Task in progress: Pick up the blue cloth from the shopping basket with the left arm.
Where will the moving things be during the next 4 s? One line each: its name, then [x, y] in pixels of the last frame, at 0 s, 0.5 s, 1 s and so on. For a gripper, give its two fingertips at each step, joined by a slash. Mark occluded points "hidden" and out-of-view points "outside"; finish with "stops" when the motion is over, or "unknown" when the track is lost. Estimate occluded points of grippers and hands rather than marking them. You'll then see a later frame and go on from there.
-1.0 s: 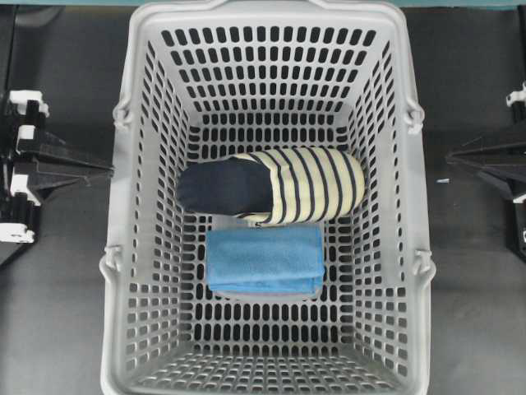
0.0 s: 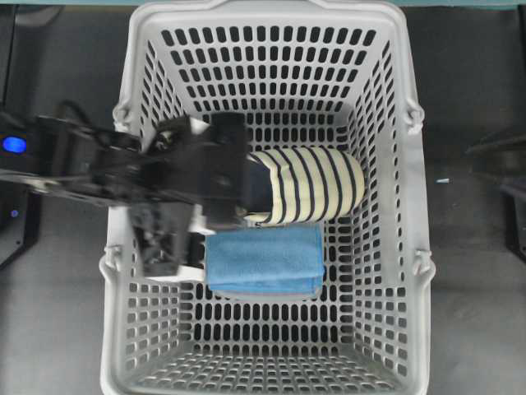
blue cloth: [265, 260] [265, 260] [265, 260] [265, 260] [265, 260] [267, 267] [268, 260] [270, 253] [270, 249]
left gripper: [200, 148]/[191, 256] [249, 184]/[243, 284] [256, 220]/[254, 302] [260, 219]/[259, 301] [252, 213]/[252, 289] [252, 238]/[252, 273] [245, 226]/[244, 258] [238, 214]/[236, 243] [233, 207]/[231, 235]
right gripper: [466, 151]/[474, 174] [465, 141]/[474, 193] stops

